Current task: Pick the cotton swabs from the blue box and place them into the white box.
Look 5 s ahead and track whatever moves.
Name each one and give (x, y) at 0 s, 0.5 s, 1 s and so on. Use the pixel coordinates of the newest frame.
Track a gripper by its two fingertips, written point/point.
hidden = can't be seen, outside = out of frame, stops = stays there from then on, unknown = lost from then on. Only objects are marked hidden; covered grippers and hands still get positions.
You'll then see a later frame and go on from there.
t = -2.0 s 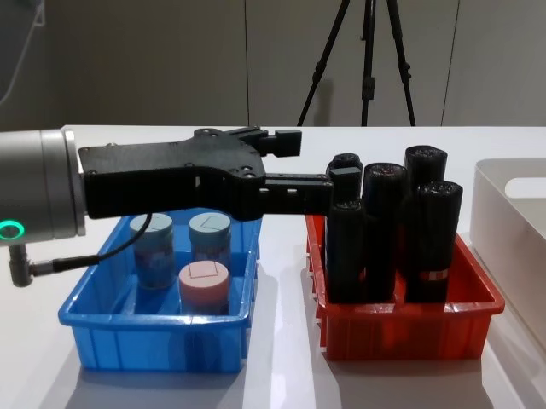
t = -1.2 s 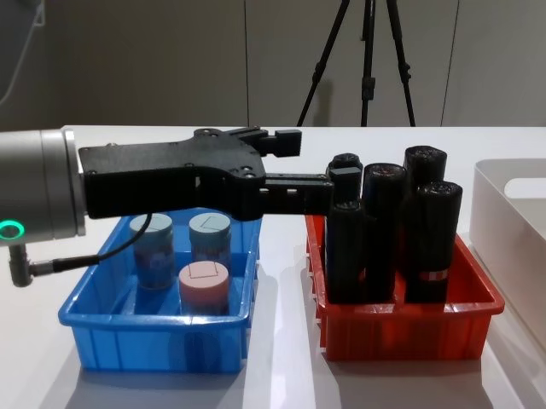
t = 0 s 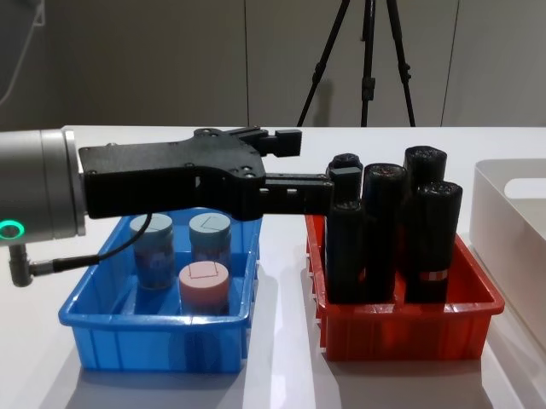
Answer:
left gripper: (296, 143)/(355, 182) (296, 143)/(355, 182) (253, 146)/(312, 184) (199, 150)/(258, 187) (133, 150)/(197, 185) (67, 147)/(138, 181) (58, 147)/(130, 181) (48, 146)/(121, 180) stops
right gripper: outside outside outside (537, 135)/(544, 105) (527, 158)/(544, 125) (529, 175)/(544, 141) (529, 175)/(544, 141) (529, 175)/(544, 141) (530, 177)/(544, 143) (538, 191)/(544, 155) (528, 219)/(544, 180)

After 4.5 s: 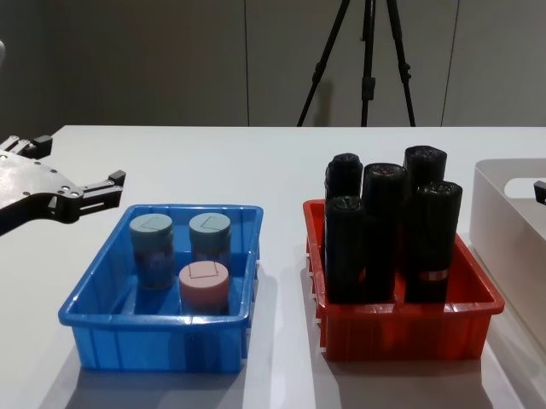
right gripper: (538, 191)/(544, 155) (528, 219)/(544, 180) (510, 239)/(544, 197) (484, 246)/(534, 202) (456, 252)/(510, 207) (437, 255)/(490, 209) (421, 257)/(473, 211) (410, 260)/(456, 214) (404, 263)/(446, 216) (404, 261)/(444, 218) (408, 257)/(441, 222)

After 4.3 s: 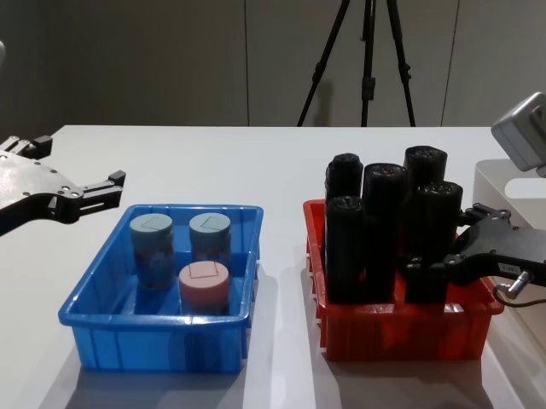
black roll of trash bags: (432, 250) (433, 249) (433, 249) (434, 249) (436, 245) (442, 215) (465, 163) (507, 124) (538, 107) (544, 114) (544, 153)
right gripper: (403, 263)/(444, 216) (407, 258)/(442, 221) (411, 254)/(440, 225) (415, 249)/(438, 229) (415, 244)/(440, 225) (420, 214)/(450, 195) (445, 162)/(476, 146) (487, 124)/(518, 109) (523, 105)/(544, 92) (544, 113)/(544, 101) (542, 148)/(544, 134)

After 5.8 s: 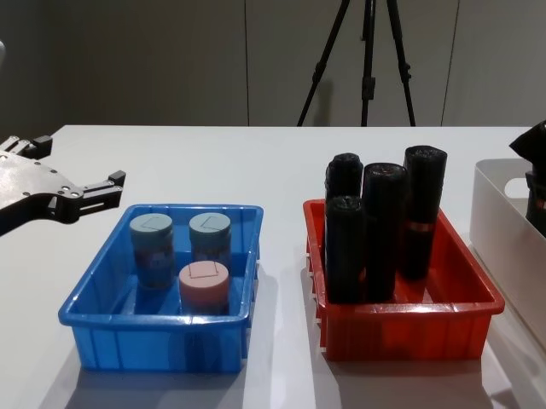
black roll of trash bags: (544, 193) (544, 201) (544, 220) (544, 227) stops
right gripper: (531, 183)/(544, 170) (531, 187)/(544, 172) (524, 188)/(544, 164) (519, 190)/(544, 156) (522, 188)/(544, 154) (537, 187)/(544, 153) (544, 188)/(544, 154) (544, 194)/(544, 160) (541, 195)/(544, 161) (539, 186)/(544, 152) (532, 174)/(544, 140)

